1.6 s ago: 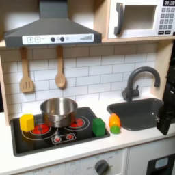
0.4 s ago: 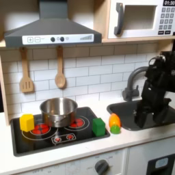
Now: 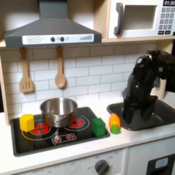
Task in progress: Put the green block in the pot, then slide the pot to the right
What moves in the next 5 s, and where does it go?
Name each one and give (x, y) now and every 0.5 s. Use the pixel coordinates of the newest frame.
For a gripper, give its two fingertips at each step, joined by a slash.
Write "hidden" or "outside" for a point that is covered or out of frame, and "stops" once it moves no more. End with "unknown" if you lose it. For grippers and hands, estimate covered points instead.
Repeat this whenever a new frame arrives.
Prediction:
green block: (99, 127) (99, 127) (99, 127) (99, 127) (99, 127) (99, 127) (99, 127) (99, 127) (100, 128) (100, 127) (98, 122)
gripper: (128, 122)/(142, 119) (116, 118)/(130, 115) (105, 114)/(118, 111) (98, 114)/(111, 112) (93, 118)/(106, 115) (92, 123)/(105, 120) (91, 127)/(103, 124) (89, 131)/(102, 128) (90, 133)/(102, 130) (93, 132)/(99, 131) (92, 128)/(98, 126)

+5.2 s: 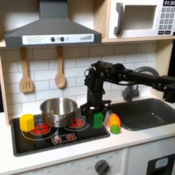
green block: (98, 120) (89, 112) (81, 105) (73, 100) (67, 105) (60, 111) (54, 116) (54, 116) (54, 116) (56, 116) (61, 115)
silver metal pot: (59, 112) (59, 112) (59, 112) (59, 112) (59, 112) (59, 112) (59, 112) (59, 112) (59, 112) (61, 112) (66, 112)
gripper: (90, 124)/(97, 122) (84, 110)/(91, 109) (75, 103)/(81, 101) (65, 100)/(72, 99) (60, 98)/(66, 97) (55, 98)/(62, 97) (52, 100)/(65, 97) (53, 104)/(65, 102) (54, 108)/(67, 106) (57, 115)/(70, 112) (64, 114)/(77, 111)

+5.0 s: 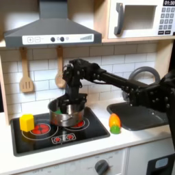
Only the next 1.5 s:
green block: (61, 115) (71, 115) (77, 115) (82, 116)
silver metal pot: (66, 112) (76, 112) (82, 112) (87, 113)
gripper: (64, 114)/(77, 111) (74, 113)/(86, 110) (80, 112)/(93, 110) (85, 112)/(98, 110)

